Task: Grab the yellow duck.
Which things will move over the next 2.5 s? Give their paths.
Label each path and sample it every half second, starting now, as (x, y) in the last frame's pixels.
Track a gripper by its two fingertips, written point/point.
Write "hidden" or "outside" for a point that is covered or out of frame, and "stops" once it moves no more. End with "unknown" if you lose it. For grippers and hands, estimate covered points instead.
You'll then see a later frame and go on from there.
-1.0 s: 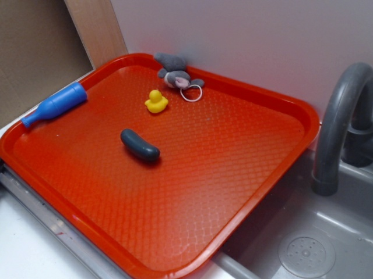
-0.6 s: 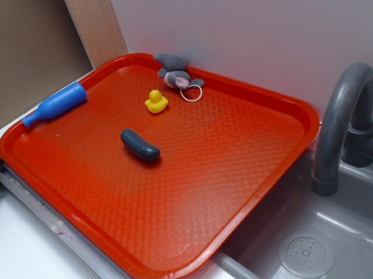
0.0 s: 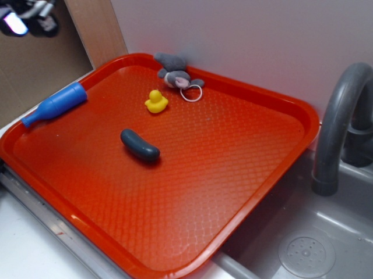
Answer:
yellow rubber duck: (156, 102) (157, 102) (161, 102) (164, 102) (154, 105) (108, 79)
robot's right gripper: (26, 30)/(50, 30) (110, 77)/(137, 79) (150, 100)/(177, 104) (162, 102)/(185, 108) (151, 108)/(172, 115) (92, 63)/(114, 68)

